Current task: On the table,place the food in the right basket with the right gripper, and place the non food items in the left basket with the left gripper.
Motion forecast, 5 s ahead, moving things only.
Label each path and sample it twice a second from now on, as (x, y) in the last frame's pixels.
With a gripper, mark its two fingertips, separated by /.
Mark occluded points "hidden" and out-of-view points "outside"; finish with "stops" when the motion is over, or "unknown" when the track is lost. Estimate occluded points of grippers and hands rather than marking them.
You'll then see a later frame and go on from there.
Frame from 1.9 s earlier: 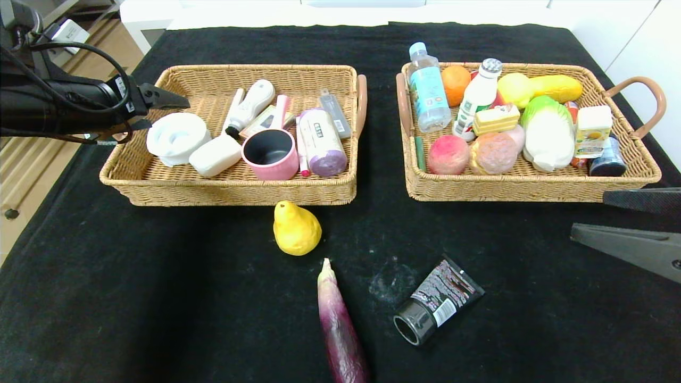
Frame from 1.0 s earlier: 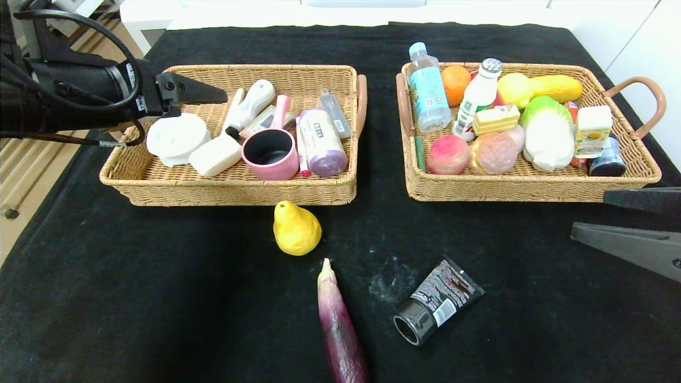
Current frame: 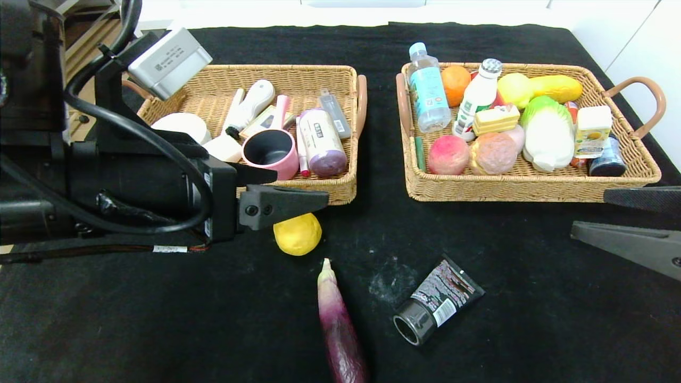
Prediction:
left gripper: (329, 199)/(278, 174) (377, 258)/(321, 207) (402, 292)/(343, 237) (421, 319)/(359, 265) (439, 343)/(374, 290) (451, 344)/(382, 291) (453, 350)/(387, 296) (454, 348)/(392, 297) (446, 336)/(404, 302) (442, 331)/(411, 305) (442, 329)/(411, 304)

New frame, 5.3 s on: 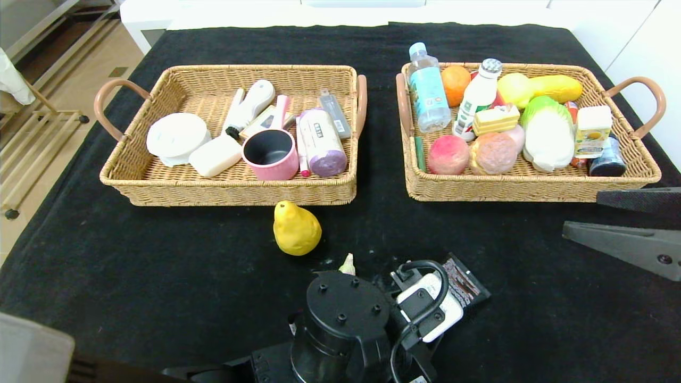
black cosmetic tube: (444, 299) (445, 281) (432, 247) (390, 196) (327, 156) (264, 116) (231, 104) (214, 106) (239, 137) stops
left gripper: (443, 328)/(412, 302) (441, 314)/(410, 287) (429, 283)/(395, 254) (393, 232)/(357, 202) (334, 187)/(299, 160) (276, 143)/(242, 118) (247, 126)/(212, 105) (232, 124)/(197, 105) (230, 127)/(186, 106) (235, 129)/(190, 111) (238, 132)/(196, 117)

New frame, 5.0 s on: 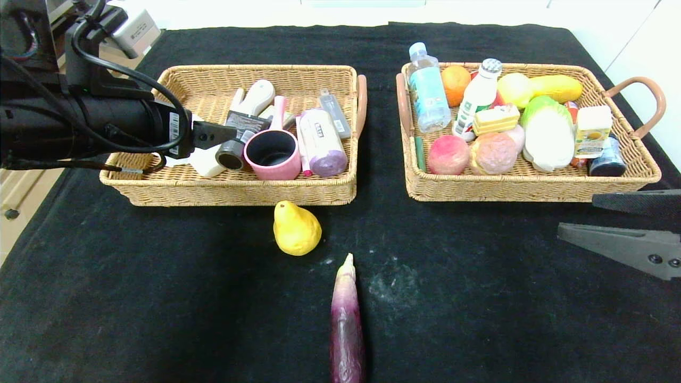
yellow pear: (296, 229) (296, 229) (296, 229) (296, 229) (296, 229) (296, 229) (296, 229) (295, 229) (299, 227) (310, 223) (322, 219)
left gripper: (238, 132)/(196, 117) (255, 161)/(210, 140) (280, 189)/(234, 162) (302, 220)/(266, 190) (319, 234)/(285, 203) (325, 236)/(290, 206) (330, 235)/(293, 206) (329, 235)/(295, 209) (330, 233)/(300, 210) (342, 230)/(311, 206) (354, 226)/(322, 202)

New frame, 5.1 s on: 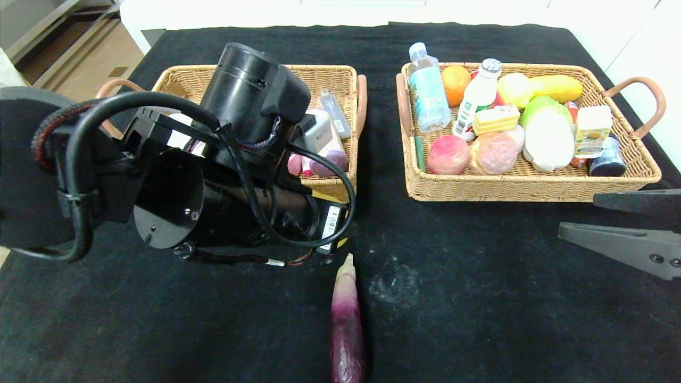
yellow pear: (325, 218) (372, 214) (405, 224) (422, 236) (424, 242) stops
left gripper: (358, 226)/(325, 201) (404, 219)/(371, 195) (436, 227)/(405, 206) (451, 237)/(423, 218) (457, 244)/(423, 220) (462, 245)/(419, 216) (460, 229)/(412, 201) (437, 214)/(382, 186) (380, 218)/(315, 187) (310, 223)/(247, 189) (271, 231)/(210, 189)
right gripper: (559, 230)/(593, 200) (560, 228)/(595, 198) (563, 225)/(598, 196) (564, 224)/(599, 196) (564, 224)/(599, 196) (565, 223)/(600, 195) (565, 222)/(601, 194) (563, 223)/(600, 195) (559, 223)/(596, 196) (558, 215)/(601, 190) (554, 219)/(597, 194)

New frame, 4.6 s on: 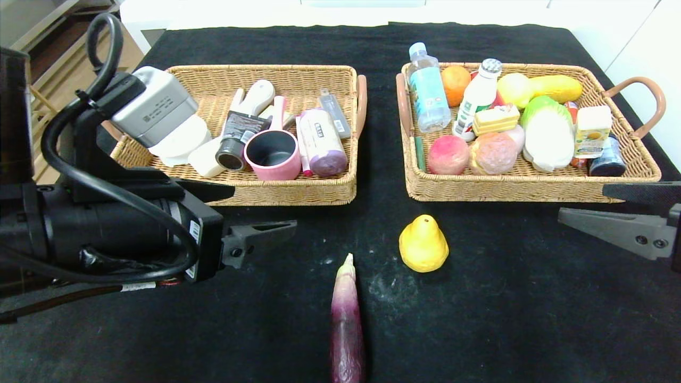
yellow pear: (424, 244) (424, 244) (424, 244) (424, 244) (424, 244) (424, 244) (424, 244) (424, 244) (424, 243) (426, 238) (435, 227)
left gripper: (297, 223)/(235, 189) (265, 233)/(203, 188) (248, 251)/(187, 194) (247, 266)/(188, 204) (244, 270)/(184, 206) (245, 275)/(187, 209) (245, 276)/(187, 209) (246, 279)/(191, 211) (248, 281)/(194, 213) stops
right gripper: (559, 214)/(602, 189) (553, 220)/(596, 195) (545, 226)/(587, 201) (540, 227)/(586, 198) (492, 253)/(539, 218) (434, 270)/(484, 231) (408, 279)/(458, 240) (395, 263)/(440, 228) (390, 254)/(430, 224) (394, 249)/(430, 222) (401, 238)/(439, 212)

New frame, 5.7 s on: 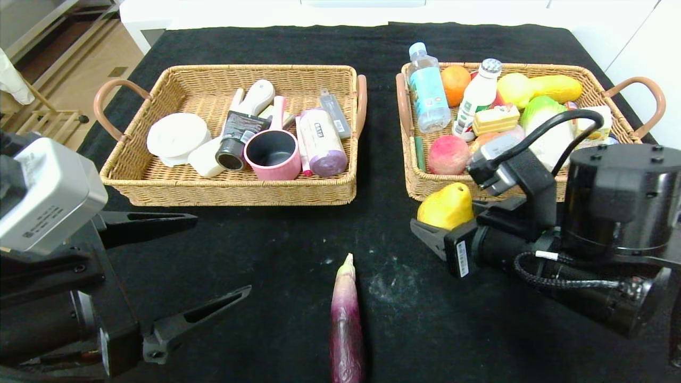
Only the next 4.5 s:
yellow pear: (447, 213) (485, 168) (522, 123) (557, 81) (551, 85) (544, 90) (538, 94) (538, 95) (534, 94) (532, 94)
left gripper: (252, 287)/(199, 218) (254, 288)/(202, 220) (257, 289)/(204, 221) (259, 290)/(207, 222) (260, 291)/(208, 224) (262, 293)/(210, 225) (263, 294)/(212, 227) (263, 292)/(212, 226) (259, 287)/(208, 221) (254, 285)/(200, 217)
right gripper: (411, 223)/(451, 198) (448, 178)/(486, 156) (486, 133)/(520, 114) (521, 90)/(552, 76) (518, 92)/(550, 77) (514, 93)/(548, 78) (512, 93)/(547, 79) (519, 92)/(558, 77) (515, 102)/(560, 87) (476, 153)/(522, 131)

